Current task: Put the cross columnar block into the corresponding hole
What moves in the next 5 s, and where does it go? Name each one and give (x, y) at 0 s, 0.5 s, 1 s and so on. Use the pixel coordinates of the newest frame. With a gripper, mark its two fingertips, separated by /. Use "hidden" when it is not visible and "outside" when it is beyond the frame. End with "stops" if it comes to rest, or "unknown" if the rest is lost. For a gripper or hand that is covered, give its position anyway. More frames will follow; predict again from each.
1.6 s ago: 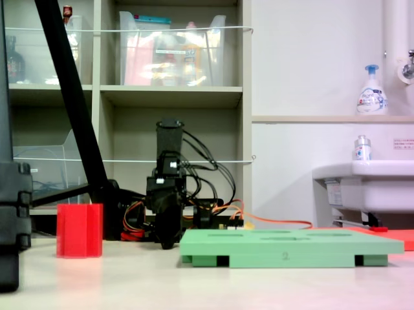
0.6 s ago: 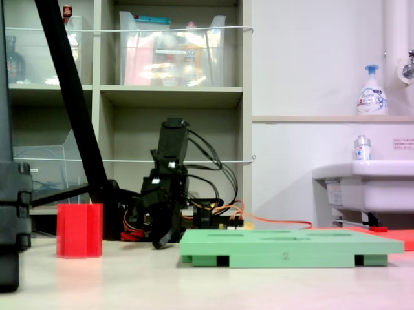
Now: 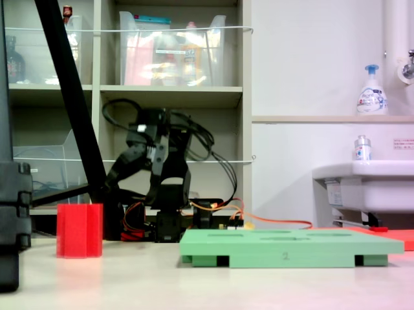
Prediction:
red cross-shaped block: (80, 231) (80, 231) (80, 231) (80, 231) (78, 229) (80, 227) (133, 193) (232, 188) (260, 201) (282, 205) (286, 211)
black robot gripper: (107, 187)/(149, 204) (76, 182)/(130, 210) (44, 177)/(112, 215) (28, 201)/(107, 233) (44, 214)/(105, 230) (56, 213)/(107, 223) (115, 180)/(162, 187) (208, 178)/(261, 180) (234, 194)/(288, 192) (254, 201)/(308, 195) (257, 210)/(312, 205)

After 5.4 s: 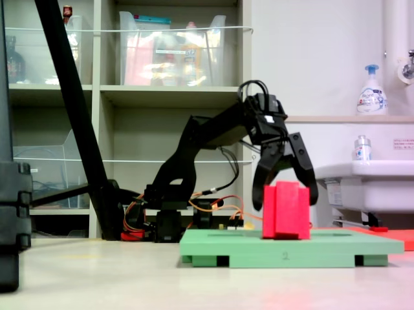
red cross-shaped block: (287, 211) (280, 196) (279, 203) (283, 206) (287, 209) (288, 210) (288, 209) (283, 209) (283, 209) (289, 210) (289, 209)
black robot gripper: (258, 210)/(313, 205) (253, 191)/(306, 185) (252, 196)/(306, 191) (257, 195)/(311, 190) (261, 193)/(316, 190) (263, 192)/(317, 190) (263, 191)/(318, 190) (259, 190)/(313, 190) (259, 190)/(313, 190) (266, 191)/(320, 191) (266, 192)/(320, 192)

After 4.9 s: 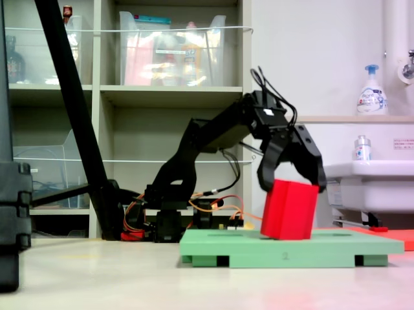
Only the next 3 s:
red cross-shaped block: (290, 210) (286, 207) (287, 220) (287, 229) stops
black robot gripper: (268, 191)/(322, 192) (259, 194)/(314, 193) (258, 211)/(315, 208) (257, 222)/(315, 218) (230, 202)/(314, 223) (257, 93)/(261, 92) (164, 146)/(169, 147)

